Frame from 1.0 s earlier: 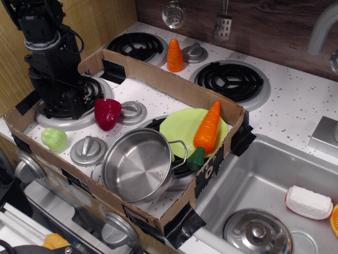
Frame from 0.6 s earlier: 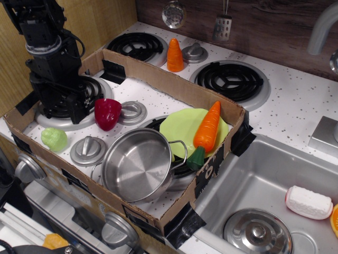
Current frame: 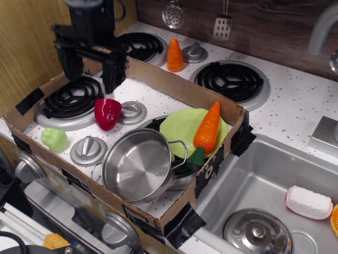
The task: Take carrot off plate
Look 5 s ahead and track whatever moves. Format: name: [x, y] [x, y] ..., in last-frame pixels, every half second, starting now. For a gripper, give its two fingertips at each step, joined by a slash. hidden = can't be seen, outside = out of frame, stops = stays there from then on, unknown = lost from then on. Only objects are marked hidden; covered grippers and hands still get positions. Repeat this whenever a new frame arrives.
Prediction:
orange toy carrot with green stem: [206, 135] [206, 135] [206, 135] [206, 135] [205, 136] [203, 137] [208, 118] [200, 95] [183, 72] [160, 73] [148, 79]
black robot gripper: [73, 81]/[109, 93] [117, 87]/[160, 95] [146, 102]/[189, 111] [166, 119]/[208, 128] [182, 132]/[215, 139] [190, 137]/[216, 143] [194, 123]/[222, 123] [185, 102]/[212, 97] [167, 79]/[189, 70] [143, 79]/[164, 68] [126, 84]/[149, 72]

